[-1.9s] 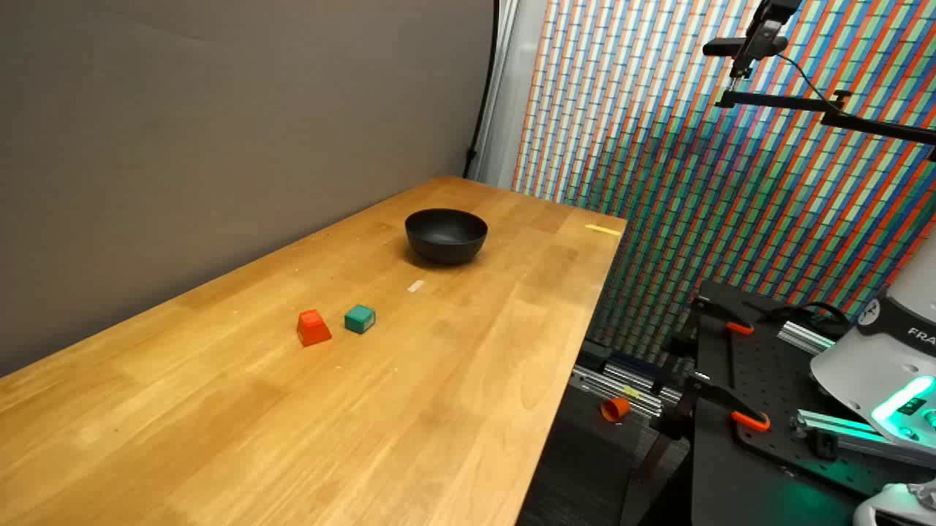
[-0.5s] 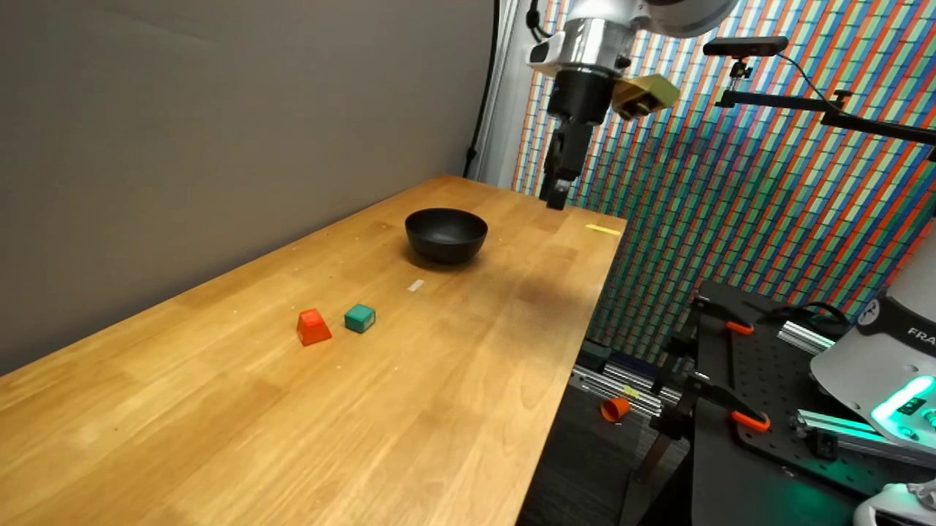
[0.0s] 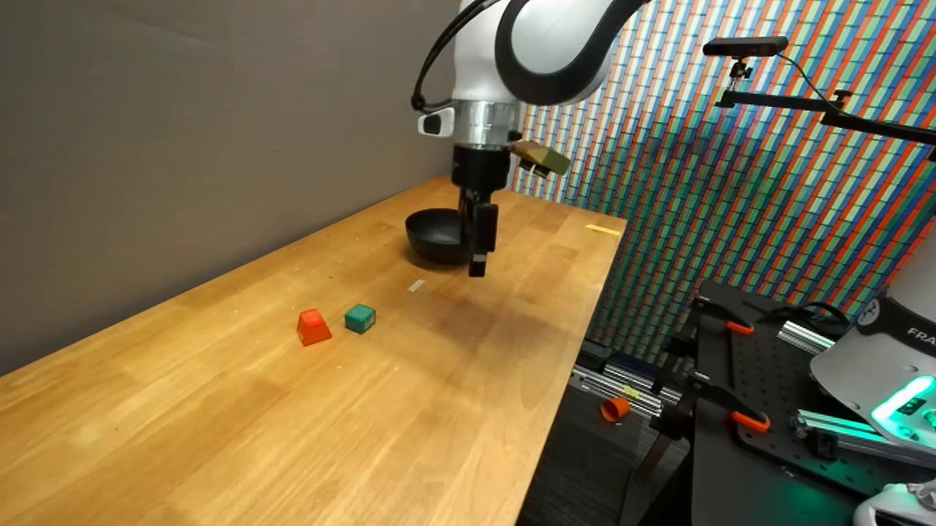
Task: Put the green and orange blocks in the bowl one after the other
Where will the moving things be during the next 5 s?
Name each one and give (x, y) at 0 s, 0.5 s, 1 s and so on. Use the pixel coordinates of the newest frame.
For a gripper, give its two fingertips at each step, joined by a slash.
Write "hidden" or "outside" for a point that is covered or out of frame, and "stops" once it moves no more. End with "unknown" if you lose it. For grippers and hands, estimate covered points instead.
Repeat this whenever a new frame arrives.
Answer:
green block: (360, 319) (359, 318) (348, 317) (346, 317) (346, 320) (349, 319) (354, 307) (379, 274) stops
gripper: (467, 252)/(477, 275) (403, 281)/(412, 312) (363, 291)/(369, 322) (345, 292)/(347, 326) (338, 308)/(340, 334) (345, 320)/(345, 330) (351, 317)/(351, 319) (390, 225)/(389, 227) (416, 177)/(415, 179) (411, 199)/(405, 210) (406, 217)/(400, 238)

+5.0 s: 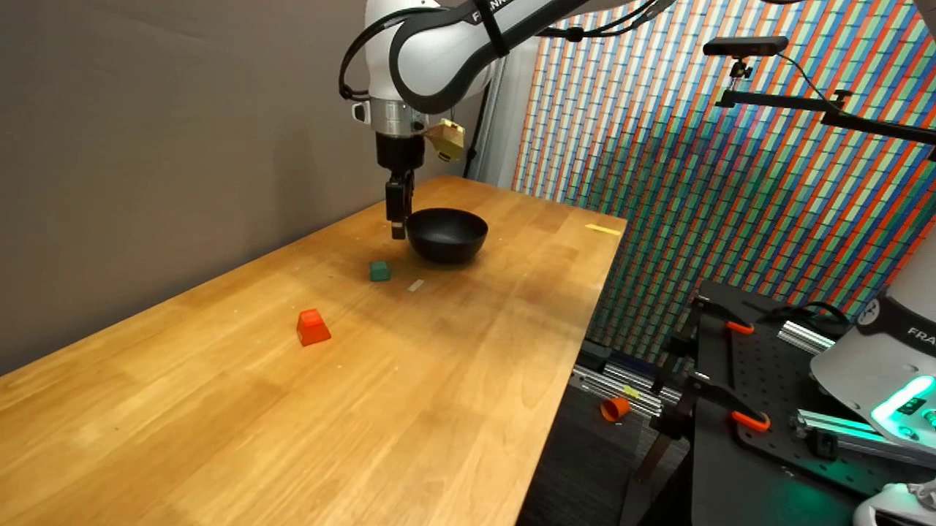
green block: (380, 272) (380, 272) (380, 272) (380, 272) (376, 270) (375, 217) (417, 188) (456, 214) (446, 233) (440, 243) (440, 243)
gripper: (406, 217)/(400, 238) (395, 241)/(392, 261) (379, 256)/(379, 276) (382, 271)/(385, 290) (378, 269)/(380, 277) (372, 213)/(372, 221) (427, 182)/(424, 189) (466, 211)/(461, 219) (441, 201)/(433, 215) (388, 221)/(384, 239) (364, 292)/(369, 318)

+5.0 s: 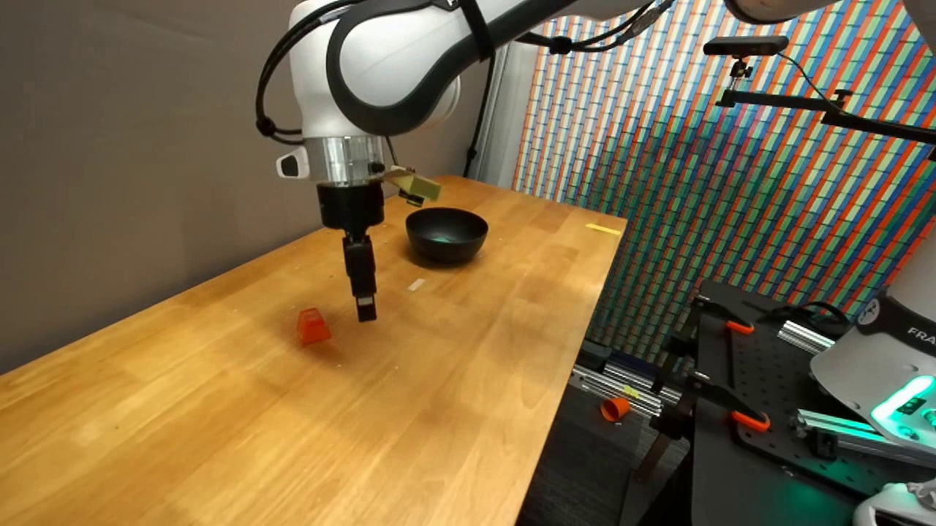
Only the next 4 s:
orange block: (313, 327) (313, 327) (313, 327) (313, 327) (312, 330) (325, 305) (356, 237) (403, 198) (438, 218)
gripper: (364, 292)/(369, 318) (349, 333)/(363, 361) (335, 323)/(355, 351) (323, 316)/(344, 344) (309, 326)/(327, 350) (318, 312)/(329, 327) (357, 229)/(361, 243) (405, 186)/(404, 199) (442, 201)/(439, 213)

